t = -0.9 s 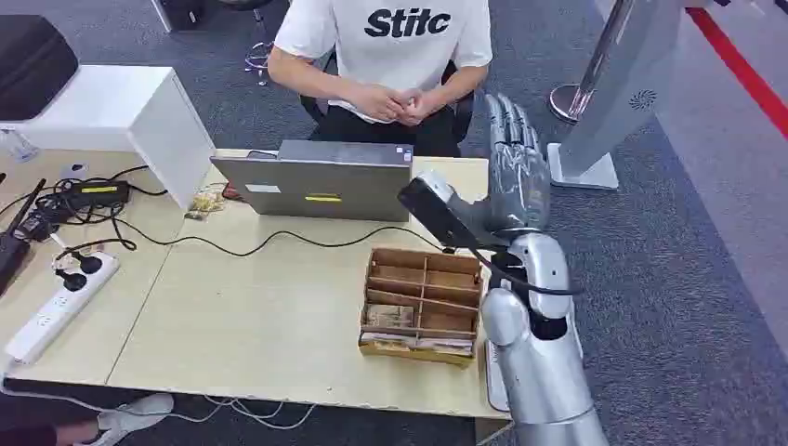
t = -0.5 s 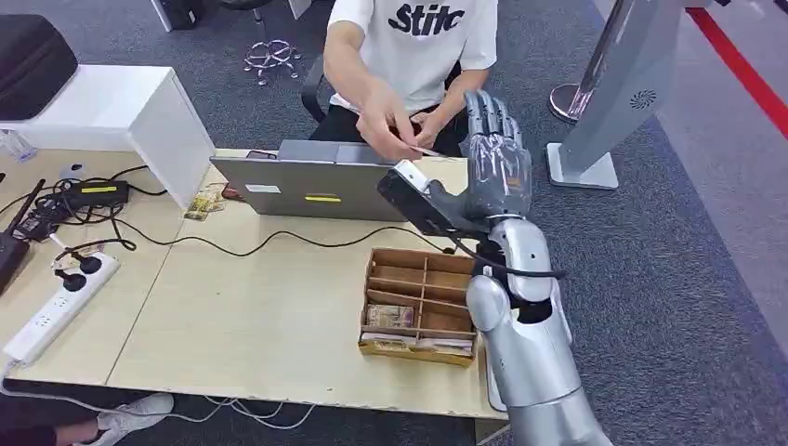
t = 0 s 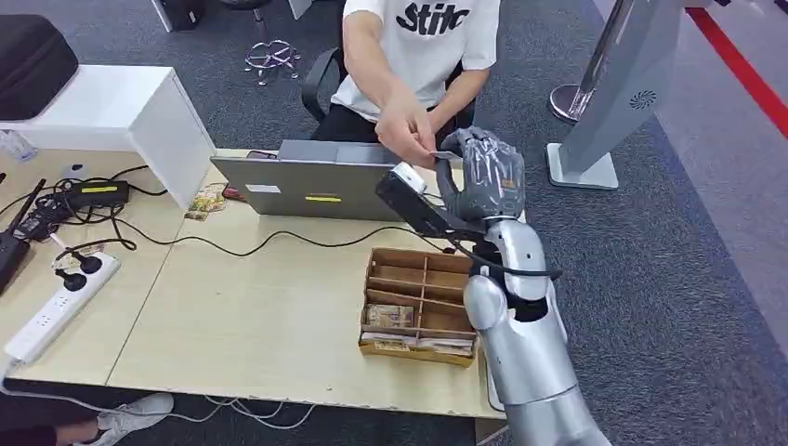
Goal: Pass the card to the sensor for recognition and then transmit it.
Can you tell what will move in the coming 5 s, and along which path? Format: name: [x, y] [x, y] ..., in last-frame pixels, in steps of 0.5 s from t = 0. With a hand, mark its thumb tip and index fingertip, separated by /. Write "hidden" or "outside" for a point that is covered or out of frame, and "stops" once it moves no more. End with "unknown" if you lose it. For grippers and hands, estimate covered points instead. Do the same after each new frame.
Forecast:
light blue ID card: [446, 155] [506, 209] [549, 286] [529, 330] [534, 325] [512, 267] [445, 176] [380, 81] hidden hidden hidden
robot hand: [441, 161]/[446, 145] [500, 211]/[511, 198] [545, 289]/[557, 276] [527, 333]/[538, 320] [531, 329]/[545, 316] [507, 270]/[521, 257] [442, 185]/[454, 165] [407, 162]/[426, 114] [419, 244]/[442, 174] [440, 350]/[466, 259] [445, 365]/[455, 285]
human hand on the left: [432, 148]/[431, 160] [286, 123]/[284, 135] [218, 143]/[211, 158] [218, 151]/[209, 167] [219, 150]/[210, 166] [231, 120]/[229, 133] [377, 137]/[374, 161] [374, 83]/[375, 106] [309, 103]/[307, 124] [240, 147]/[233, 168] [226, 152]/[216, 174]
human hand on the right: [414, 128]/[410, 144] [400, 135]/[407, 148] [397, 140]/[405, 151] [399, 140]/[406, 152] [397, 139]/[405, 152] [396, 140]/[405, 152] [402, 137]/[408, 151] [401, 139]/[409, 151] [368, 84]/[366, 91] [328, 14]/[313, 16] [308, 0]/[294, 1]

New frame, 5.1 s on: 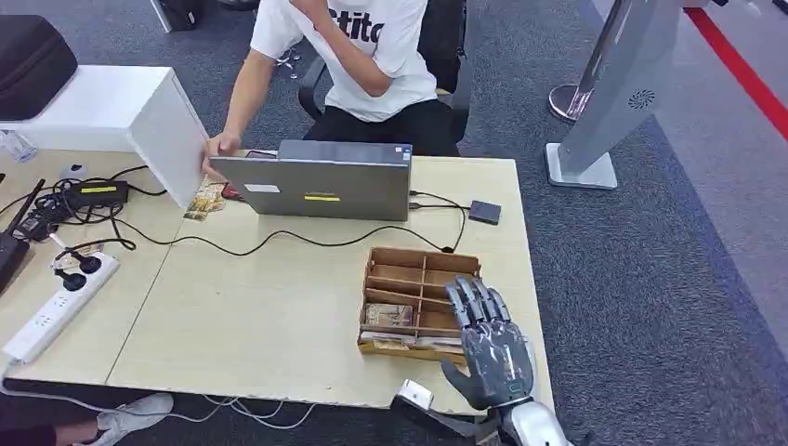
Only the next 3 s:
small printed card: [443, 344] [443, 344] [443, 343] [449, 317] [448, 253] [419, 188] [390, 122]
robot hand: [446, 363]/[451, 287] [437, 373]/[435, 297] [445, 367]/[443, 315] [454, 325]/[457, 309] [449, 269]/[462, 247] [431, 226]/[454, 189] [412, 183]/[446, 130]
human hand on the left: [225, 152]/[215, 174] [226, 152]/[217, 175] [227, 152]/[218, 174] [228, 152]/[218, 174] [248, 143]/[238, 164] [297, 123]/[288, 138] [346, 103]/[337, 112]
human hand on the right: [305, 0]/[292, 1] [303, 0]/[290, 2] [302, 0]/[288, 2] [306, 0]/[293, 1] [319, 11]/[306, 15] [345, 40]/[332, 53] [372, 69]/[358, 91]

